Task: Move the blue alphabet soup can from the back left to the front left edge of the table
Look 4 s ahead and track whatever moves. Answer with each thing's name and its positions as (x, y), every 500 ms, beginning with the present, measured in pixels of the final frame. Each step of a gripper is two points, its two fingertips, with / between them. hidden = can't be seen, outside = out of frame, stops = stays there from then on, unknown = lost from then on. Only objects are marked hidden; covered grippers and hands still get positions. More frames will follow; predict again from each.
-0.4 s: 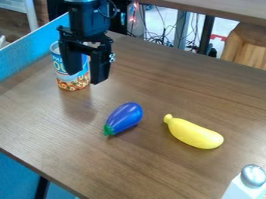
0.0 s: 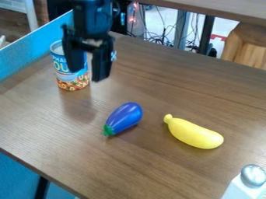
blue alphabet soup can: (70, 65) (70, 65) (70, 65) (70, 65) (70, 65) (66, 72) (46, 94) (32, 114) (26, 124)
black robot gripper: (76, 70)/(98, 80) (74, 53)/(94, 62) (71, 36)/(90, 45) (65, 26)/(85, 35) (66, 41)/(88, 48) (65, 62)/(88, 68) (47, 77)/(71, 85) (44, 87)/(68, 96) (63, 69)/(85, 76)

